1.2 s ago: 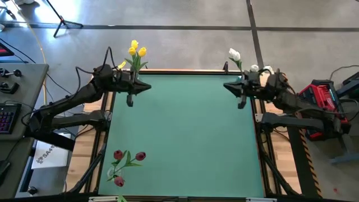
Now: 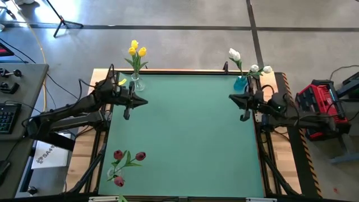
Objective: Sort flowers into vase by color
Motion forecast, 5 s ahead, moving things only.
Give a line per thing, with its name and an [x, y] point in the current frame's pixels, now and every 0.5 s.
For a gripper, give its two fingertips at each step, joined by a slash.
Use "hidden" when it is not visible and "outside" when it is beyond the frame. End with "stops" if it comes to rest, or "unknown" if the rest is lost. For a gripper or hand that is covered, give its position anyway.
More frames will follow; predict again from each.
robot's left gripper: [148, 102]/[148, 102] [156, 104]/[156, 104] [148, 105]/[148, 105] [140, 104]/[140, 104] [137, 106]/[137, 106] [143, 109]/[143, 109] [144, 113]/[144, 113] stops
robot's right gripper: [229, 95]/[229, 95] [226, 100]/[226, 100] [227, 101]/[227, 101] [227, 102]/[227, 102] [227, 103]/[227, 103] [226, 104]/[226, 104] [231, 105]/[231, 105] [231, 105]/[231, 105] [227, 109]/[227, 109] [227, 113]/[227, 113] [225, 117]/[225, 117]

